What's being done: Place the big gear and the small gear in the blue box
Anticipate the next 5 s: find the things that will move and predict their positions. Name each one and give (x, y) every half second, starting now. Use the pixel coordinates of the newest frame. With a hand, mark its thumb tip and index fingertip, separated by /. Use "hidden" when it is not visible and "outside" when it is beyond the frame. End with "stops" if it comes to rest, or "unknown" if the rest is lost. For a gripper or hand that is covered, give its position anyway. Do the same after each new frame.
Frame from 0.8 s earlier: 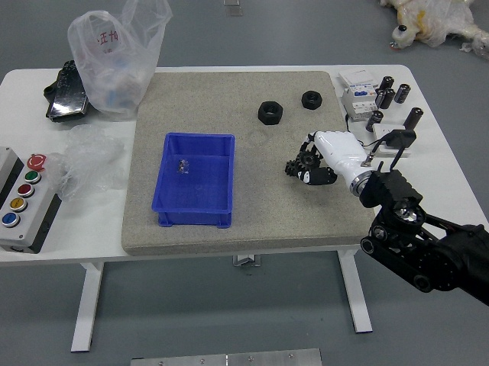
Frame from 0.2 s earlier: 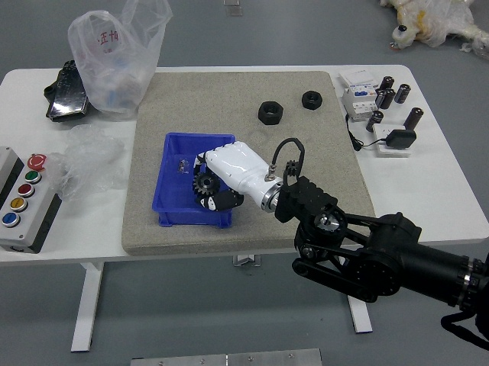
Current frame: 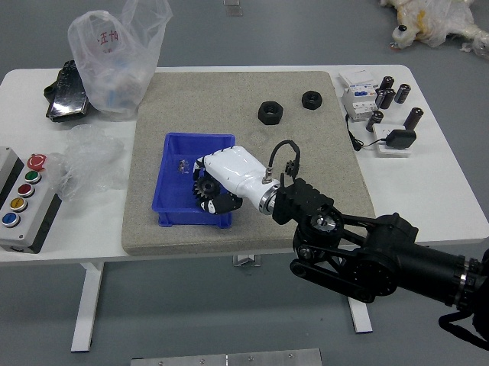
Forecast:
big black gear: (206, 188) (175, 203) stops
small black gear: (292, 168) (292, 168) (292, 168) (292, 168) (291, 165) (236, 162) (198, 178) (204, 202) (206, 207) stops
white and black robot hand: (200, 204)/(196, 176) (189, 188)/(188, 139) (242, 180)/(245, 143) (285, 174)/(290, 149) (288, 174)/(287, 158) (235, 172)/(230, 154) (198, 189)/(190, 170) (192, 193)/(187, 159) (235, 156)/(238, 123) (332, 145)/(312, 112) (384, 124)/(358, 91)

